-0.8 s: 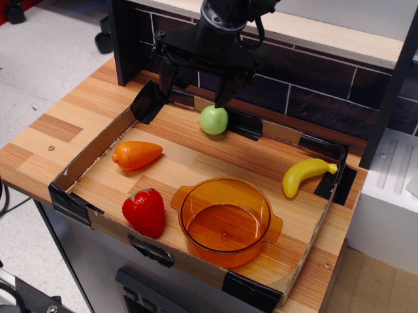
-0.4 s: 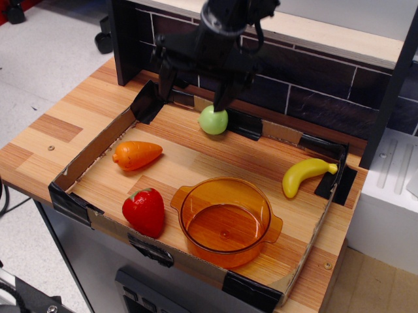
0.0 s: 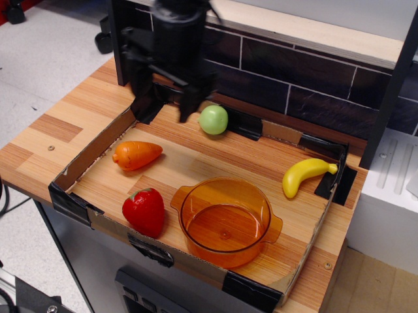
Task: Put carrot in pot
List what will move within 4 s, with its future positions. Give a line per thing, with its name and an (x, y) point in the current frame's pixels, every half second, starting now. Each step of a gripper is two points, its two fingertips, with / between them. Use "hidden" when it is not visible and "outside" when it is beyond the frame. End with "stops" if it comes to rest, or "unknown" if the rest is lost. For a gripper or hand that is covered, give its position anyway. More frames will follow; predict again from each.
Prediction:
orange toy carrot: (137, 155) (137, 155) (137, 155) (151, 148) (175, 137) (199, 126) (213, 173) (226, 195) (233, 206)
black robot gripper: (139, 99)/(184, 121) (120, 112)/(146, 145) (122, 134)/(144, 169) (139, 137)/(159, 171) (164, 126)/(185, 159) (189, 114)/(212, 147) (204, 162)/(221, 198) (205, 177)/(228, 221) (197, 130)/(227, 173)

